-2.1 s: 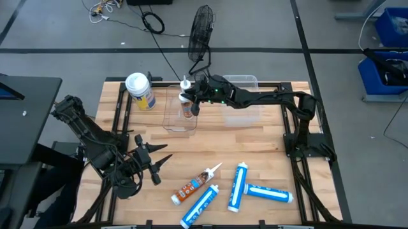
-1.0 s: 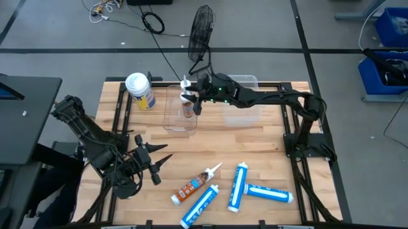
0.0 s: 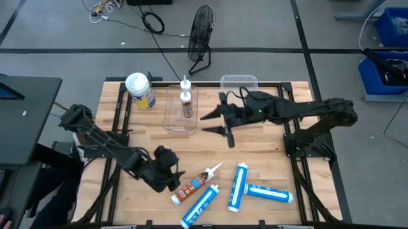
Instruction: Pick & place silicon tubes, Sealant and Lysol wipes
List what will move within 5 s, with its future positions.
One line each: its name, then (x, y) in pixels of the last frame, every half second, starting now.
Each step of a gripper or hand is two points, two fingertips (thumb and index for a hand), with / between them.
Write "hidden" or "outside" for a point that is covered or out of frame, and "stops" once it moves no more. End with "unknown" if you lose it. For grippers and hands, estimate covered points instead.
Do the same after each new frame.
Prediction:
orange sealant tube with white nozzle: (194, 186) (194, 186) (194, 186) (195, 184) (197, 180) (202, 169) (207, 157) (210, 150) stops
human hand on the left: (2, 216)/(11, 221) (3, 213)/(11, 217) (7, 209)/(14, 213) (7, 210)/(14, 213) (7, 211)/(14, 215) stops
robot's left gripper: (179, 161)/(185, 173) (182, 180)/(188, 191) (182, 184)/(188, 199) (180, 184)/(187, 198) (181, 184)/(185, 192) (187, 175)/(191, 183) (195, 158)/(199, 167) (200, 150)/(204, 160) (203, 148)/(207, 159) stops
robot's right gripper: (202, 131)/(200, 121) (212, 150)/(210, 140) (214, 154)/(212, 144) (213, 155)/(212, 145) (215, 156)/(214, 147) (216, 154)/(215, 145) (223, 140)/(224, 130) (253, 137)/(251, 125) (239, 134)/(238, 123) (229, 141)/(228, 131) (229, 140)/(229, 138)

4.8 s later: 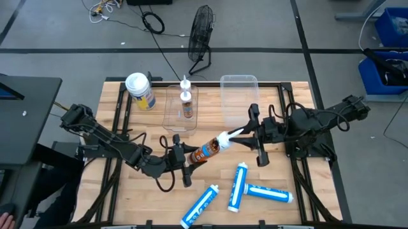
orange sealant tube with white nozzle: (212, 148) (212, 148) (209, 141) (211, 139) (213, 132) (203, 120) (191, 111) (189, 111) (187, 111) (186, 113) (185, 114)
robot's left gripper: (203, 148)/(207, 159) (203, 147)/(207, 159) (200, 144)/(205, 155) (198, 143)/(203, 156) (187, 141)/(194, 158) (170, 146)/(177, 160) stops
robot's right gripper: (228, 139)/(228, 135) (228, 137)/(228, 136) (226, 131)/(226, 129) (226, 127)/(226, 126) (225, 124)/(225, 123) (208, 113)/(208, 112) (190, 105)/(191, 103) (186, 101)/(186, 100) (183, 104)/(184, 103) stops

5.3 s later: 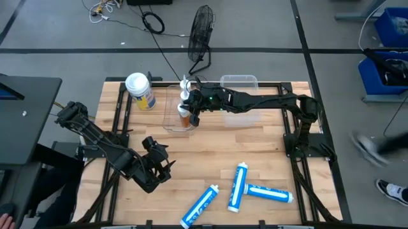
blue silicone tube: (200, 206) (200, 206) (200, 206) (200, 206) (200, 206) (200, 206) (200, 206) (200, 206) (197, 202) (196, 195) (196, 188)
robot's left gripper: (169, 147)/(176, 161) (169, 146)/(176, 160) (174, 149)/(181, 162) (188, 166)/(196, 177) (197, 186)/(203, 197) (198, 188)/(205, 202) (201, 194)/(206, 208) (199, 191)/(204, 206) (195, 191)/(201, 205) (188, 183)/(191, 196) (192, 182)/(194, 190)
robot's right gripper: (180, 106)/(181, 103) (180, 106)/(182, 100) (186, 112)/(187, 102) (208, 135)/(206, 122) (216, 152)/(213, 139) (217, 154)/(214, 140) (220, 155)/(217, 142) (220, 162)/(218, 149) (219, 159)/(218, 147) (217, 163)/(217, 151) (214, 174)/(213, 163)

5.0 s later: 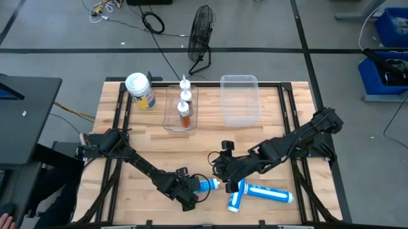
blue silicone tube: (196, 188) (201, 176) (207, 166) (210, 158) (211, 157) (212, 158) (213, 159) (213, 159) (213, 159) (213, 160) (214, 155)
robot's left gripper: (192, 182)/(194, 190) (198, 170)/(201, 179) (202, 162)/(206, 171) (207, 155)/(210, 167) (208, 153)/(211, 165) stops
robot's right gripper: (214, 174)/(213, 163) (214, 174)/(213, 164) (233, 175)/(232, 165) (238, 164)/(241, 155) (236, 162)/(239, 157) (221, 174)/(221, 174) (229, 162)/(228, 159) (227, 172)/(224, 152) (218, 173)/(217, 150) (219, 166)/(218, 152) (222, 160)/(222, 147)

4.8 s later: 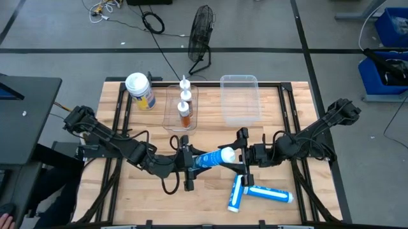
blue silicone tube: (214, 158) (215, 150) (222, 131) (233, 103) (237, 80) (235, 77) (234, 80) (233, 84) (232, 86) stops
robot's left gripper: (209, 154)/(211, 167) (208, 146)/(212, 160) (202, 138)/(208, 155) (197, 134)/(202, 149) (195, 125)/(202, 139) (195, 124)/(202, 138) (195, 124)/(202, 138) (195, 122)/(202, 137) (195, 122)/(202, 136) (195, 122)/(202, 136) (201, 130)/(208, 143)
robot's right gripper: (220, 165)/(219, 151) (223, 155)/(223, 142) (228, 138)/(229, 125) (238, 98)/(244, 89) (238, 71)/(246, 64) (232, 67)/(239, 62) (229, 73)/(235, 68) (228, 76)/(234, 72) (228, 78)/(235, 73) (228, 80)/(237, 73) (235, 77)/(245, 69)

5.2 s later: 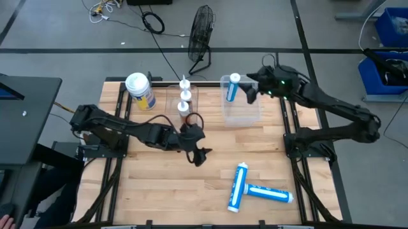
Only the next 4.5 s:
blue silicone tube: (268, 193) (268, 193) (268, 193) (268, 193) (268, 193) (268, 193) (270, 193) (273, 191) (267, 184) (259, 176)
robot's left gripper: (205, 137)/(211, 150) (225, 158)/(230, 168) (223, 163)/(228, 174) (223, 164)/(227, 176) (223, 164)/(227, 176) (223, 163)/(227, 176) (223, 163)/(226, 177) (223, 164)/(226, 177) (227, 163)/(228, 178) (231, 163)/(230, 179)
robot's right gripper: (238, 84)/(246, 75) (241, 109)/(246, 98) (252, 143)/(253, 130) (270, 175)/(271, 164) (275, 200)/(275, 185) (278, 203)/(280, 188) (277, 203)/(279, 189) (285, 196)/(285, 187) (281, 186)/(281, 176) (271, 183)/(271, 173)

